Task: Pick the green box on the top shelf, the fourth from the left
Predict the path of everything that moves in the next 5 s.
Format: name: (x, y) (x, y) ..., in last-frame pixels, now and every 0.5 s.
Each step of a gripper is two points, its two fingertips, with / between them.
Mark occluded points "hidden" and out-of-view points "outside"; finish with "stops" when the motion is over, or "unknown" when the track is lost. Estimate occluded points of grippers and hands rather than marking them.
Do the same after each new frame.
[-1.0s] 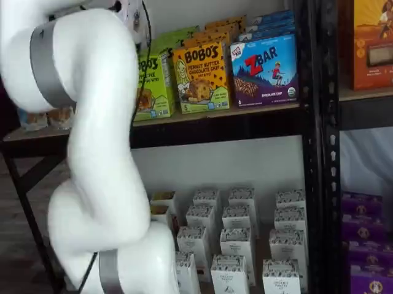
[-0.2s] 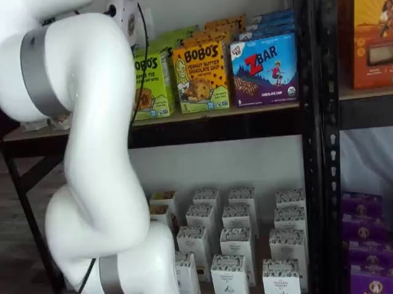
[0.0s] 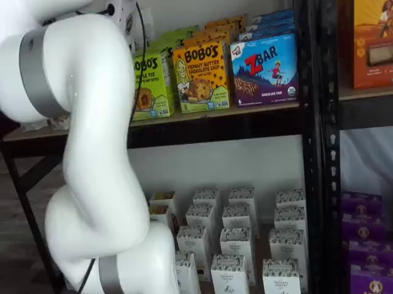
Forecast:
robot gripper: (119, 69)/(132, 66) (120, 69)/(133, 66) (124, 68)/(135, 66) (128, 67)/(139, 64) (134, 66)/(144, 64) (140, 66)/(149, 64) (144, 67)/(152, 64) (146, 68)/(153, 65) (147, 70)/(155, 67) (148, 73)/(156, 70) (149, 76)/(156, 72)

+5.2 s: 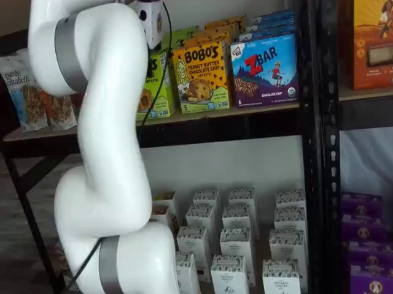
green Bobo's apple pie box: (151, 87) (151, 87) (151, 87) (151, 87) (151, 86) (151, 86) (147, 84) (142, 78) (139, 72) (139, 70) (142, 72)
robot gripper: (149, 77)/(156, 73) (149, 77)/(156, 73) (149, 77)/(156, 74) (150, 77)/(155, 75) (150, 77)/(154, 75) (150, 77)/(154, 75) (147, 73)/(151, 71) (141, 66)/(146, 66) (138, 60)/(143, 60) (138, 59)/(143, 59) (141, 61)/(146, 61)

